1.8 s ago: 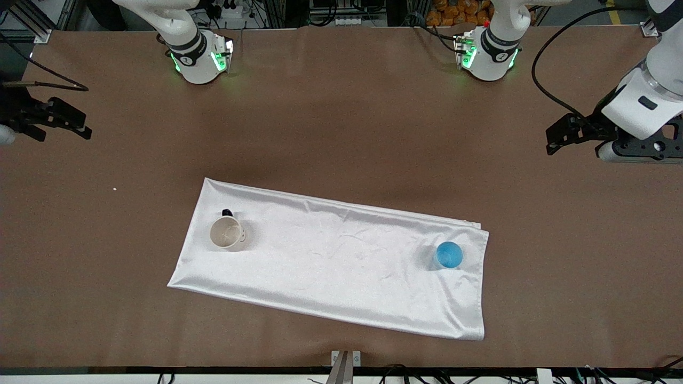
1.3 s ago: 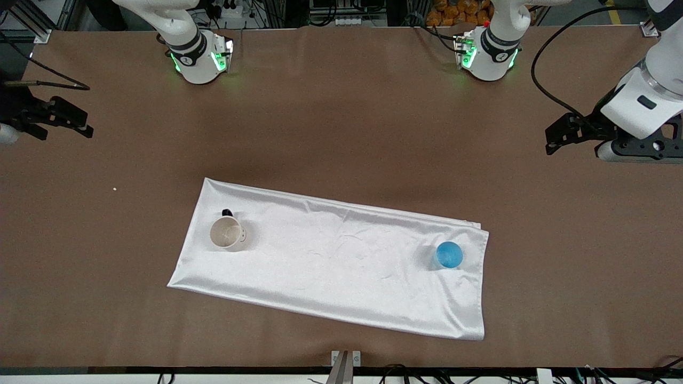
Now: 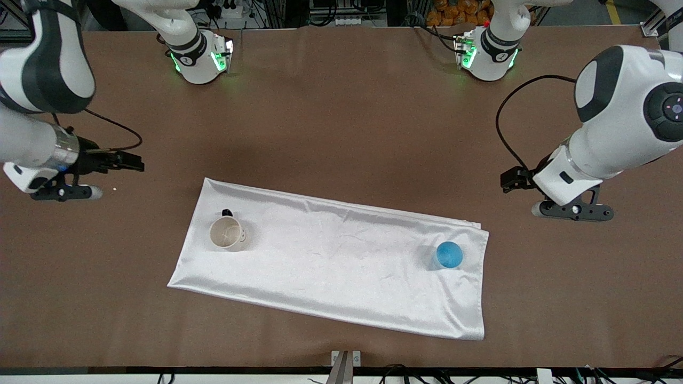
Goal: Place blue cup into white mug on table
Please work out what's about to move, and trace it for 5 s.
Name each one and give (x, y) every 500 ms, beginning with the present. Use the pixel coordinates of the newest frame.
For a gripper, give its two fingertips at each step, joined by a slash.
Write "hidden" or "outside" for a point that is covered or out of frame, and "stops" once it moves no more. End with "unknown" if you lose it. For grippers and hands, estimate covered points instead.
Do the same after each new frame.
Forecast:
white mug: (227, 231) (227, 231) (227, 231) (227, 231) (227, 231) (229, 231) (230, 228) (237, 216) (260, 197) (284, 178) (298, 162)
blue cup: (448, 255) (448, 255) (448, 255) (448, 255) (448, 255) (448, 255) (448, 255) (449, 255) (450, 255) (451, 255) (467, 236)
robot's left gripper: (505, 190)/(545, 194) (460, 213)/(495, 220) (445, 228)/(478, 234) (432, 237)/(463, 244) (426, 238)/(456, 246) (424, 242)/(453, 251) (423, 243)/(452, 252) (425, 245)/(451, 254) (436, 250)/(439, 251) (440, 253)/(441, 253) (450, 256)/(451, 257)
robot's right gripper: (108, 169)/(142, 168) (170, 194)/(201, 189) (195, 205)/(224, 198) (210, 209)/(238, 201) (217, 218)/(244, 210) (226, 220)/(237, 217) (230, 219)/(232, 218) (227, 204)/(229, 203) (253, 184)/(256, 184) (287, 164)/(289, 164) (311, 141)/(313, 142)

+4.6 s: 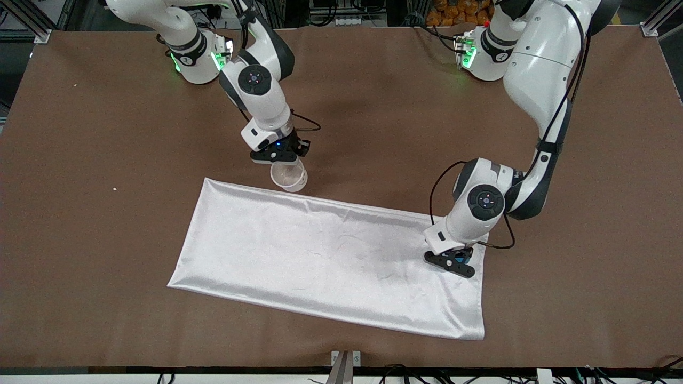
white mug: (289, 174) (300, 158) (311, 143) (318, 139) (325, 138) stops
blue cup: (451, 255) (471, 230) (490, 206) (498, 186) (504, 168) (503, 164) (499, 164) (475, 158) (436, 150) (399, 142) (372, 139)
robot's left gripper: (440, 254)/(441, 255) (455, 252)/(456, 252) (481, 206)/(483, 206) (496, 158)/(498, 158) (494, 156)/(496, 156) (493, 156)/(495, 156) (488, 154)/(490, 154) (480, 153)/(482, 153) (446, 146)/(448, 146) (379, 135)/(381, 135) (344, 136)/(345, 136)
robot's right gripper: (292, 159)/(295, 159) (316, 136)/(318, 136) (314, 128)/(317, 129) (321, 124)/(323, 125) (330, 127)/(332, 127) (323, 125)/(339, 129) (319, 117)/(345, 125) (316, 123)/(342, 131) (269, 167)/(298, 172) (205, 208)/(235, 209) (189, 217)/(218, 216)

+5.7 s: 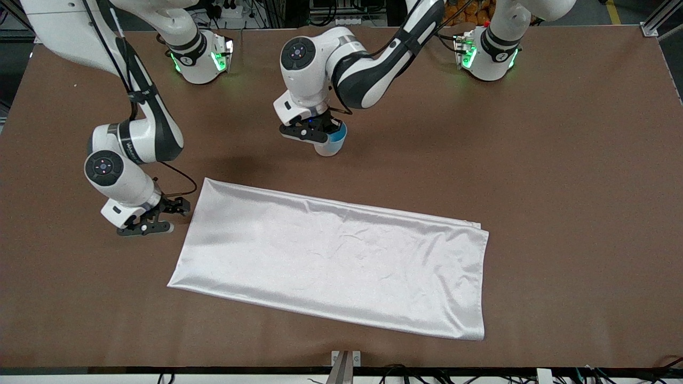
robot's left gripper: (321, 134)/(322, 134) (320, 131)/(321, 131) (319, 130)/(320, 130) (318, 130)/(320, 130) (318, 128)/(319, 128) (319, 128)/(320, 128) (320, 128)/(321, 129) (306, 125)/(325, 131) (305, 117)/(336, 122) (361, 131)/(400, 133) (453, 157)/(496, 155)
robot's right gripper: (150, 217)/(181, 214) (124, 193)/(157, 191) (74, 152)/(117, 148) (55, 142)/(100, 138) (57, 147)/(102, 143) (43, 151)/(88, 149) (29, 144)/(76, 142) stops

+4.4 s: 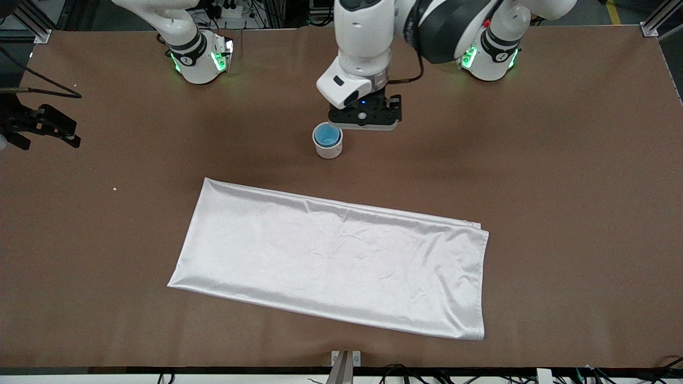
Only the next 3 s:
robot's left gripper: (346, 126)/(384, 127) (439, 154)/(482, 154) (486, 157)/(528, 152) (515, 157)/(556, 153) (537, 167)/(578, 162) (537, 166)/(580, 161) (535, 142)/(580, 139)

